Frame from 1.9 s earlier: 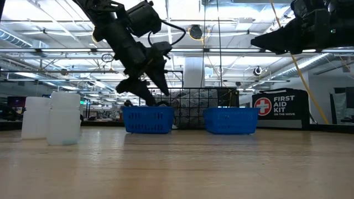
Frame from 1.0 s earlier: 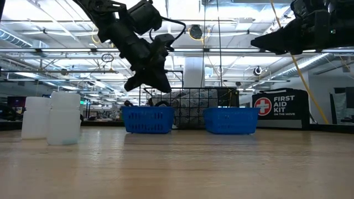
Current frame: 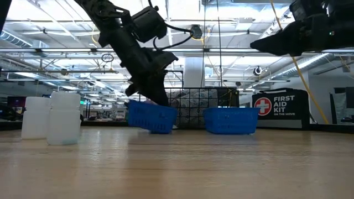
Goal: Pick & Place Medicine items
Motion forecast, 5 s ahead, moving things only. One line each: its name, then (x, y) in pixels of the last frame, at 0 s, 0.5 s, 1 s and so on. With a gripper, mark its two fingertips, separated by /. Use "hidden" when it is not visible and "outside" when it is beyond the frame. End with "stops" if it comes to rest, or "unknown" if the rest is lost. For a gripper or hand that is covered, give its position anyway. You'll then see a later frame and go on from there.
robot's left gripper: (166, 108)/(166, 108) (165, 109)/(166, 109) (163, 97)/(163, 96) (145, 60)/(145, 59) (115, 1)/outside outside outside outside outside outside outside
robot's right gripper: (254, 48)/(252, 49) (253, 51)/(251, 52) (253, 51)/(252, 52) (253, 53)/(252, 54) (253, 55)/(252, 56) (253, 55)/(252, 56) (252, 38)/(251, 40) stops

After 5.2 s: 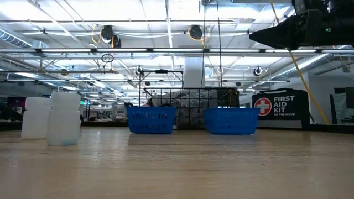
translucent pill bottle with white cap: (64, 118) (64, 118) (64, 118) (78, 118) (139, 116) (169, 115) (168, 119) (152, 126) (147, 129) (123, 132) (79, 137)
robot's left gripper: outside outside outside (15, 159)/outside (167, 134)/(163, 137) (183, 130)/(185, 127) (189, 126)/(192, 122) (186, 126)/(190, 126) (184, 47)/(187, 36) (164, 118)/(164, 118) (167, 119)/(167, 120)

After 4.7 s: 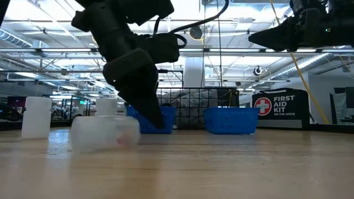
translucent pill bottle with white cap: (105, 133) (61, 139) (65, 139) (54, 140) (42, 139) (42, 139) (45, 140) (38, 140) (33, 142) (81, 144) (116, 144)
robot's left gripper: (164, 124)/(163, 126) (168, 92)/(168, 88) (109, 53)/(101, 30) (76, 90)/(56, 73) (75, 94)/(53, 78) (72, 95)/(63, 77) (71, 114)/(53, 91) (89, 119)/(61, 108) (66, 123)/(32, 104) (65, 158)/outside (130, 137)/(108, 150)

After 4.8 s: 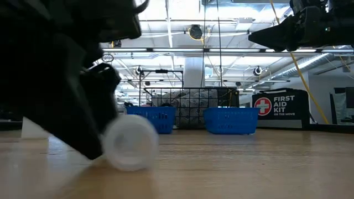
translucent pill bottle with white cap: (129, 142) (97, 146) (64, 150) (113, 146) (123, 141) (146, 137) (181, 135) (192, 135) (200, 136) (207, 136) (226, 136)
robot's left gripper: (119, 143)/(92, 153) (146, 133)/(132, 141) (138, 136)/(122, 137) (116, 108)/(81, 98) (131, 95)/(95, 77) (135, 121)/(99, 118) (157, 130)/(143, 138) (179, 118)/(175, 120) (174, 116)/(170, 105) (189, 135)/(191, 132) (196, 140)/(198, 142)

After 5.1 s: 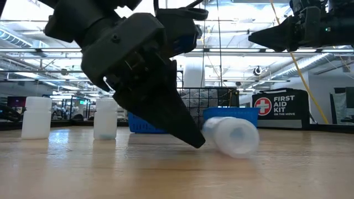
translucent pill bottle with white cap: (231, 137) (288, 139) (314, 139) (302, 136) (285, 126) (268, 67) (255, 37) (244, 18) (233, 2) (221, 0) (216, 11)
robot's left gripper: (199, 138)/(201, 140) (204, 131)/(209, 133) (198, 132)/(209, 137) (198, 131)/(212, 132) (208, 122)/(224, 120) (223, 60)/(236, 51) (218, 42)/(222, 27) (218, 25)/(220, 10) outside outside outside
robot's right gripper: (251, 40)/(250, 42) (252, 42)/(251, 44) (309, 37)/(274, 47) (329, 129)/(280, 121) (312, 161)/(285, 151) (274, 73)/(267, 71) (248, 45)/(246, 49) (235, 38)/(233, 42) (227, 7)/(224, 13) outside/(210, 4) (209, 12)/(209, 17)

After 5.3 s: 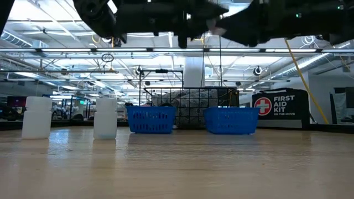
translucent pill bottle with white cap: (215, 19) (207, 50) (193, 46) (188, 54) (182, 40) (179, 38) (183, 36) (191, 32) (200, 37) (214, 70) (223, 90)
robot's left gripper: (225, 18)/(227, 9) (220, 53)/(222, 47) (212, 50)/(208, 34) (203, 64)/(201, 47) (201, 42)/(195, 18) (200, 49)/(194, 25) (205, 43)/(199, 23) (212, 38)/(206, 10) (201, 25)/outside (197, 47)/(201, 25) (197, 47)/(202, 28)
robot's right gripper: (214, 30)/(215, 37) (229, 45)/(227, 49) (222, 42)/(207, 41) (201, 39)/(183, 34) (198, 47)/(178, 40) (193, 41)/(184, 38) (200, 42)/(192, 41) (207, 28)/(199, 29) (207, 41)/(202, 43) (230, 82)/(228, 82) (225, 95)/(224, 95)

